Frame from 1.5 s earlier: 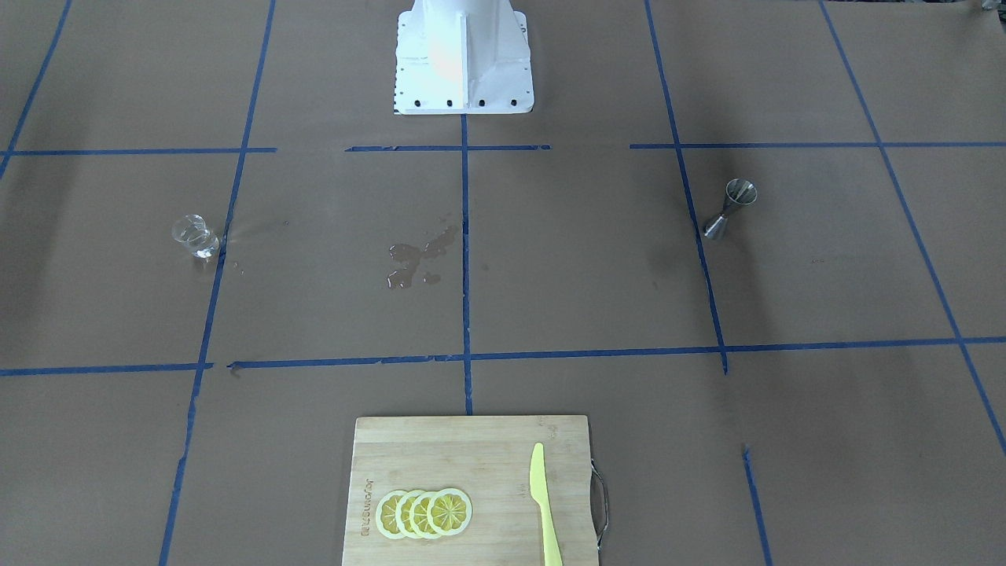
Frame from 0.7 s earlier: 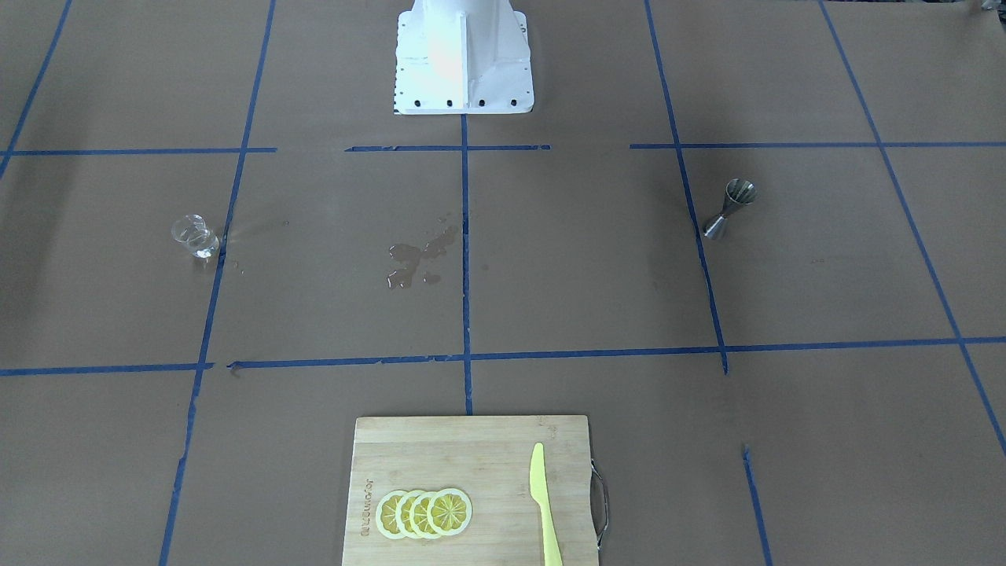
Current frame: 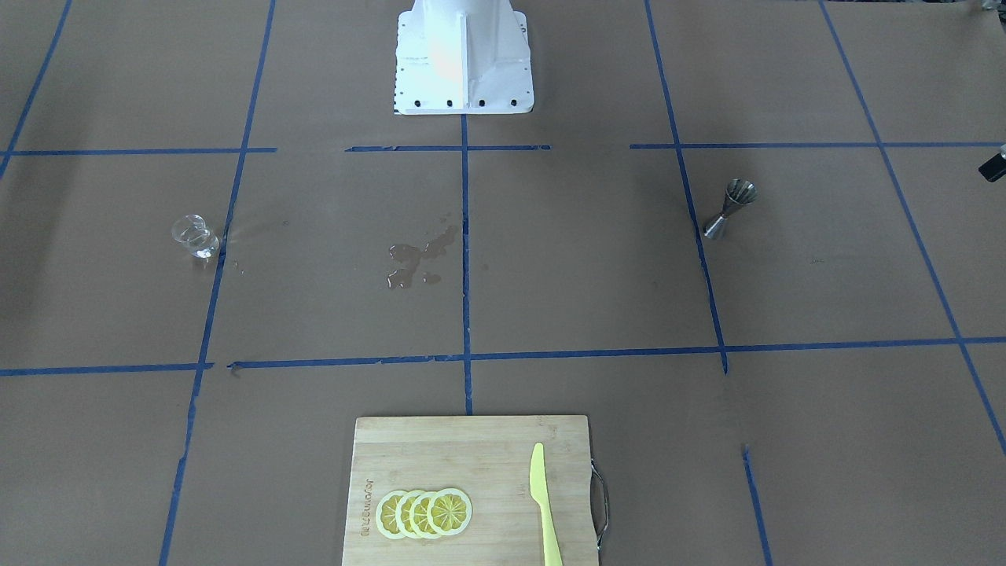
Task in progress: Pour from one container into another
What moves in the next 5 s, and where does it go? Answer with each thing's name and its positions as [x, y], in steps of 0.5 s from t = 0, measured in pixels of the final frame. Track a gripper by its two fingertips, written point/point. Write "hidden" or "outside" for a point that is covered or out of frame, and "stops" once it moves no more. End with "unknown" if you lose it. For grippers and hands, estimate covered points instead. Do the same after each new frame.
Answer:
robot's left gripper: outside/[987, 178] [954, 203]/[909, 184] [873, 213]/[817, 193] [841, 223]/[782, 205] [809, 174]/[746, 162] [754, 119]/[696, 118] [702, 99]/[654, 110] [711, 93]/[667, 110] [706, 93]/[670, 107] [709, 95]/[671, 108] [717, 99]/[678, 110]
robot's right gripper: outside outside outside outside outside outside outside [1, 198]/outside [7, 199]/outside [48, 166]/outside [128, 137]/[70, 136]

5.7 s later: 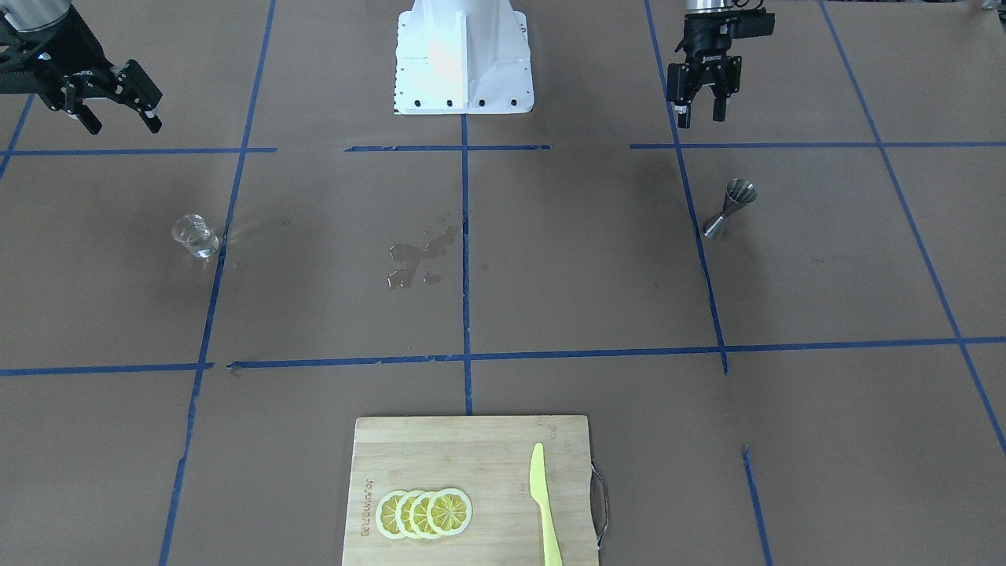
robot's left gripper: [719, 122]/[685, 129] [730, 134]/[694, 140] [736, 142]/[695, 148] [732, 148]/[692, 155] [748, 159]/[703, 168] [754, 165]/[709, 176] [745, 174]/[700, 184] [754, 183]/[708, 194] [747, 193]/[701, 205] [756, 202]/[711, 215] [757, 210]/[711, 224]

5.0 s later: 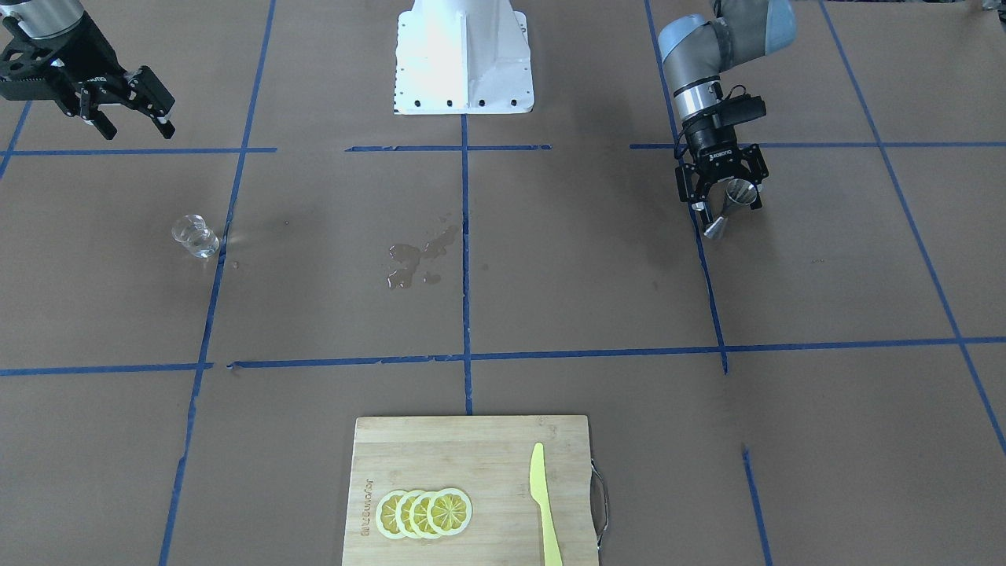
steel double-cone jigger: [729, 208] [729, 208] [729, 208] [729, 208] [723, 200] [717, 193] [701, 185] [673, 177] [644, 169] [599, 167] [553, 166]
robot's left gripper: [757, 210]/[711, 224] [755, 218]/[714, 232] [751, 227]/[725, 235] [749, 226]/[723, 235] [741, 229]/[726, 234] [730, 225]/[720, 228] [702, 212]/[690, 214] [684, 205]/[671, 207] [646, 203]/[633, 203] [614, 205]/[601, 204] [570, 196]/[557, 192]
robot's right gripper: [171, 136]/[116, 137] [171, 136]/[116, 138] [171, 138]/[116, 139] [170, 139]/[116, 140] [169, 141]/[115, 141] [166, 142]/[112, 142] [165, 156]/[108, 155] [180, 170]/[121, 168] [181, 175]/[121, 173] stops

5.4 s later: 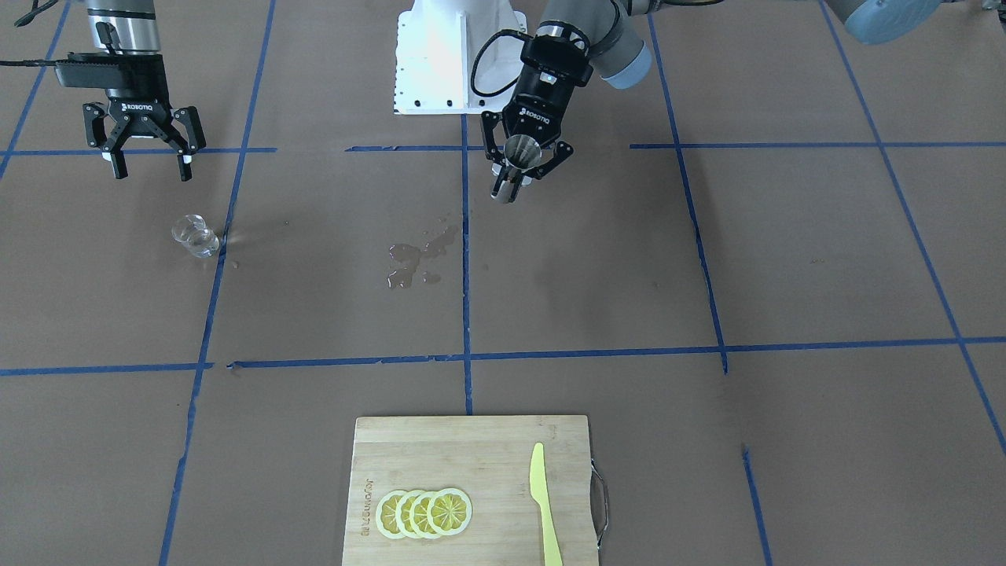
robot's right gripper: [186, 182]/[125, 180] [189, 193]/[127, 190] [212, 194]/[151, 194] [217, 206]/[157, 205] [221, 214]/[162, 212] [230, 223]/[172, 220] [226, 226]/[166, 223] [220, 230]/[161, 226] [218, 231]/[159, 227] [227, 236]/[169, 232] [229, 240]/[172, 236]

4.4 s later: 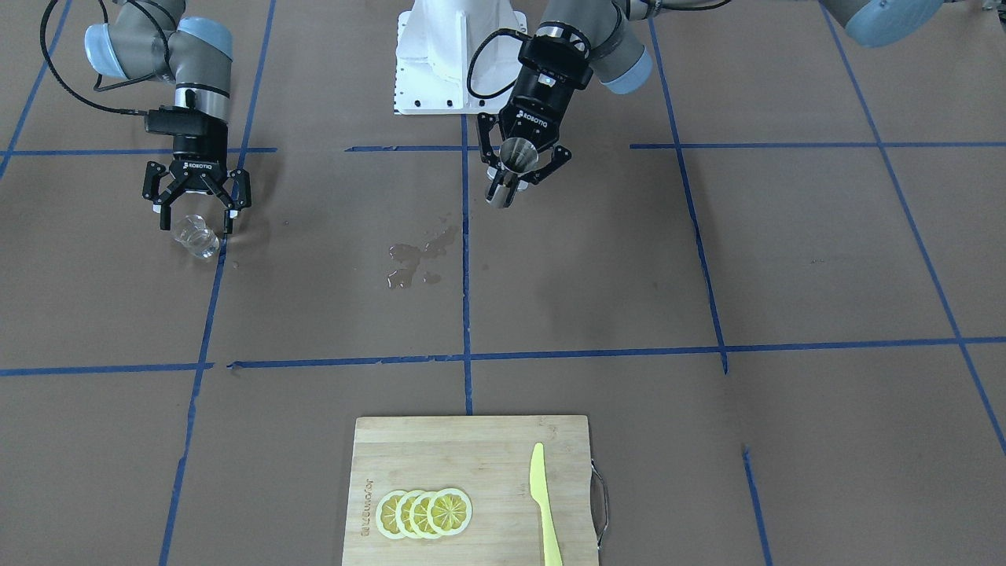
small clear glass cup: [196, 237] [196, 237] [196, 237] [196, 237] [196, 237] [196, 237] [205, 225] [221, 213] [240, 204] [257, 197] [265, 197]
robot's right gripper: [226, 235]/[168, 232] [229, 240]/[171, 236] [230, 243]/[173, 239] [226, 247]/[170, 243] [218, 251]/[178, 248] [212, 253]/[181, 250] [219, 243]/[188, 241] [236, 231]/[204, 231] [256, 224]/[221, 225] [280, 214]/[244, 216] [287, 212]/[250, 214]

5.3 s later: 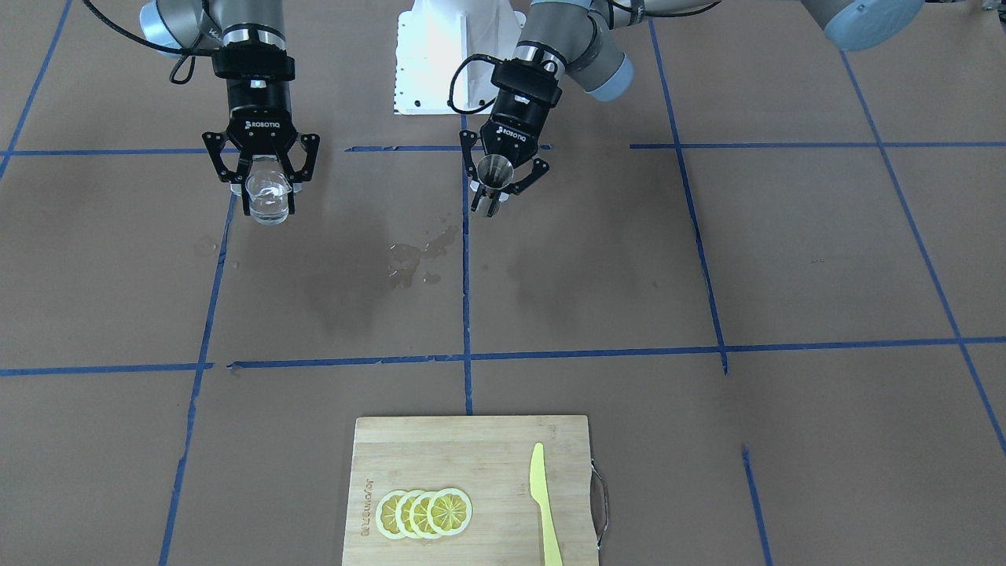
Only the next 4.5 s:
steel double-cone jigger: [492, 179] [475, 178] [457, 179] [441, 182] [436, 188] [424, 191] [415, 199] [409, 203] [405, 204] [401, 204]
small clear glass cup: [269, 197] [291, 200] [302, 201] [308, 199] [329, 190] [332, 184] [334, 180] [337, 178] [341, 176] [346, 174]
robot's left gripper: [487, 217]/[474, 212] [474, 215]/[462, 210] [460, 213]/[449, 208] [440, 215]/[428, 210] [437, 221]/[426, 215] [427, 224]/[416, 218] [418, 236]/[407, 230] [405, 240]/[394, 234] stops
robot's right gripper: [291, 214]/[252, 216] [317, 220]/[277, 219] [324, 222]/[285, 221] [328, 222]/[291, 222] [351, 208]/[314, 210] [354, 201]/[319, 203] [355, 199]/[320, 201] [355, 199]/[321, 200] [355, 199]/[321, 200] [362, 196]/[329, 197]

